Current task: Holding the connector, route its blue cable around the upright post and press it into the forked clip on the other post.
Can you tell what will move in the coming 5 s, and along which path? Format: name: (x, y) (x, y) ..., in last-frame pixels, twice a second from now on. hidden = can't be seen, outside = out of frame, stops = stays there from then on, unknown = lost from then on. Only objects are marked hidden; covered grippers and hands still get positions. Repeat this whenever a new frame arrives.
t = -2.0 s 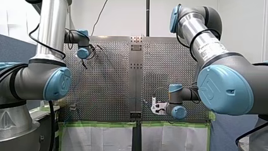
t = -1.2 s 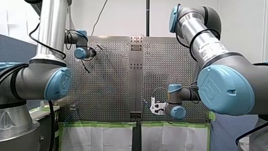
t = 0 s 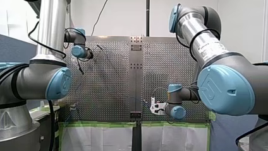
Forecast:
robot's left gripper: (91, 55) (91, 55) (86, 53) (82, 36) (87, 20) (93, 26) (95, 35) (92, 38) (90, 41) stops

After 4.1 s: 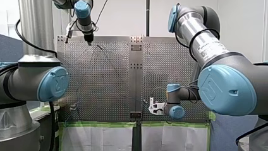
robot's left gripper: (90, 42) (89, 43) (90, 42) (89, 38) (96, 53) (103, 58) (108, 55) (108, 52) (108, 53) (107, 51) (107, 50)
robot's right gripper: (158, 105) (158, 105) (158, 105) (158, 106) (158, 106) (158, 105) (158, 105) (159, 105) (163, 104) stops

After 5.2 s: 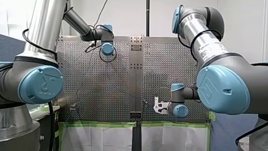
robot's left gripper: (108, 51) (108, 53) (106, 57) (106, 64) (107, 66) (109, 73) (112, 81) (117, 82) (118, 88) (121, 92) (123, 94)

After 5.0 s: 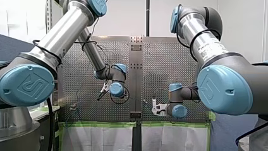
robot's left gripper: (123, 94) (125, 95) (130, 101) (132, 100) (135, 103) (137, 100) (135, 99) (134, 99) stops

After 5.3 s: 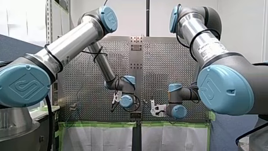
robot's left gripper: (134, 99) (135, 101) (137, 104) (138, 103) (138, 103) (137, 104) (138, 106) (138, 103) (137, 102) (138, 103) (138, 104)
robot's right gripper: (160, 108) (162, 107) (164, 106) (165, 104) (165, 104) (168, 104) (171, 103) (174, 103) stops

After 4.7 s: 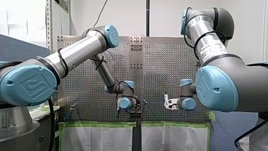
robot's left gripper: (138, 103) (140, 106) (143, 104) (142, 105) (143, 104) (144, 103) (146, 102) (149, 102) (151, 102) (155, 102) (154, 104)

